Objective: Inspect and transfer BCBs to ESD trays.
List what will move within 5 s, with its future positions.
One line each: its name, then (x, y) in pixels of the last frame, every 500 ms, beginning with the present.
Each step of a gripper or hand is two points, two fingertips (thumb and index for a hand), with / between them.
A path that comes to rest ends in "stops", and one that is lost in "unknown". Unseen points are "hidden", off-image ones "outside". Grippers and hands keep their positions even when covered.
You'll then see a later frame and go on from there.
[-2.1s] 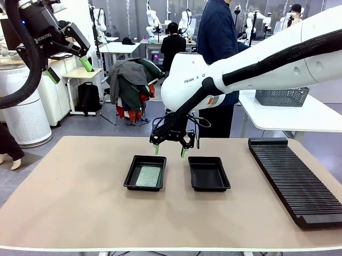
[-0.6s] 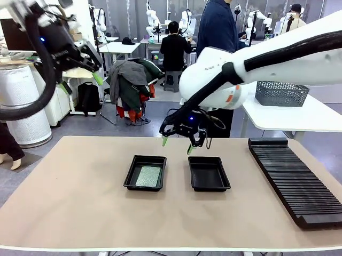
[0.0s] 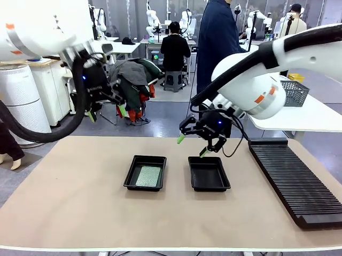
robot's left gripper: (123, 115)/(96, 120) (134, 136)/(109, 139) (138, 147)/(115, 148) (140, 156)/(119, 156) (142, 162)/(121, 161) (141, 167)/(121, 164) (140, 170)/(122, 168) (138, 171)/(128, 170) (133, 172)/(131, 171) stops
robot's right gripper: (199, 156)/(178, 142) (206, 156)/(186, 143) stops

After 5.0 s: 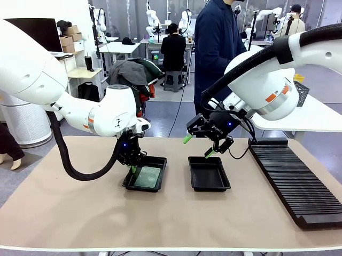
black plastic ESD tray: (145, 174) (145, 173) (144, 172) (136, 168) (116, 167) (101, 168) (89, 169) (76, 171) (75, 175) stops
green circuit board: (148, 177) (147, 176) (147, 176) (138, 172) (118, 171) (103, 172) (90, 174) (76, 175) (76, 179) stops
robot's left gripper: (133, 170)/(132, 170) (132, 171)/(132, 171) (132, 171)/(132, 171) (125, 168)/(124, 168) (108, 165)/(108, 165) (79, 167)/(78, 168) (61, 170)/(60, 170) (61, 170)/(61, 170) (65, 173)/(65, 173) (65, 175)/(65, 175) (68, 175)/(61, 176)

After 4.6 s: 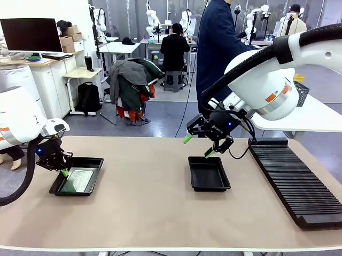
robot's left gripper: (66, 175)/(65, 175) (68, 175)/(59, 176) (67, 168)/(48, 169) (62, 157)/(38, 156) stops

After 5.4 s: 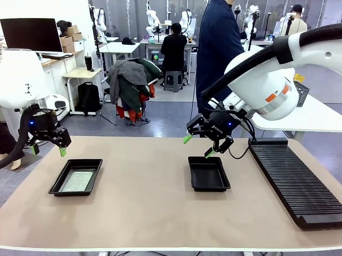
green circuit board: hidden hidden hidden hidden hidden hidden hidden (299, 145) (296, 171) stops
hand on the left: outside outside outside outside outside (233, 71)/(234, 77) (209, 97)/(210, 103) (193, 109)/(195, 114) (190, 111)/(192, 116) (188, 115)/(191, 119) (185, 128)/(185, 131)
hand on the right: outside outside outside outside outside outside outside (300, 137)/(305, 141) (296, 163)/(301, 168) (296, 155)/(303, 161) (290, 123)/(295, 124)
robot's right gripper: (204, 156)/(185, 142) (204, 156)/(185, 142) (204, 156)/(185, 142) (204, 156)/(185, 142) (204, 156)/(185, 142) (204, 156)/(185, 142) (204, 156)/(185, 142) (204, 156)/(185, 142) (204, 156)/(185, 142) (206, 157)/(186, 144) (219, 156)/(200, 143)

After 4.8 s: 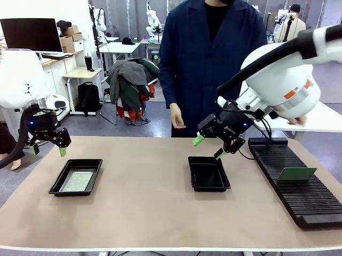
hand on the left: (183, 124)/(185, 127) (188, 133)/(185, 136) (198, 129)/(195, 132) (212, 122)/(209, 125) (227, 118)/(224, 120) (232, 120)/(228, 122) (228, 126)/(225, 127) (231, 124)/(228, 126) (234, 123)/(230, 125) (235, 121)/(232, 123) (234, 118)/(230, 120)
robot's right gripper: (213, 158)/(194, 145) (223, 155)/(204, 141) (224, 155)/(205, 141) (270, 152)/(253, 146) (329, 123)/(326, 133) outside outside outside outside (316, 140)/(334, 159) (299, 156)/(314, 175)

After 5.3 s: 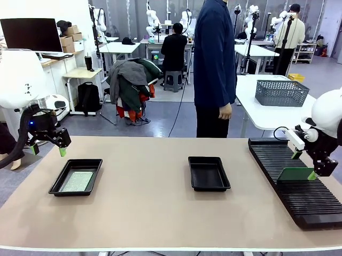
hand on the left: (230, 117)/(227, 119) (229, 115)/(226, 118) (229, 115)/(226, 117) (229, 115)/(226, 117) (229, 115)/(226, 117) (229, 115)/(226, 117) (229, 115)/(226, 118) (229, 118)/(224, 121) (230, 121)/(224, 126) (234, 113)/(229, 125) (229, 123)/(224, 126)
robot's right gripper: (295, 160)/(310, 179) (295, 164)/(308, 182) (296, 164)/(309, 183) (295, 164)/(308, 183) (295, 166)/(305, 181) (298, 168)/(306, 180) (299, 170)/(305, 180) (300, 173)/(304, 179) (301, 173)/(303, 177) (302, 174)/(302, 174) (302, 173)/(302, 174)

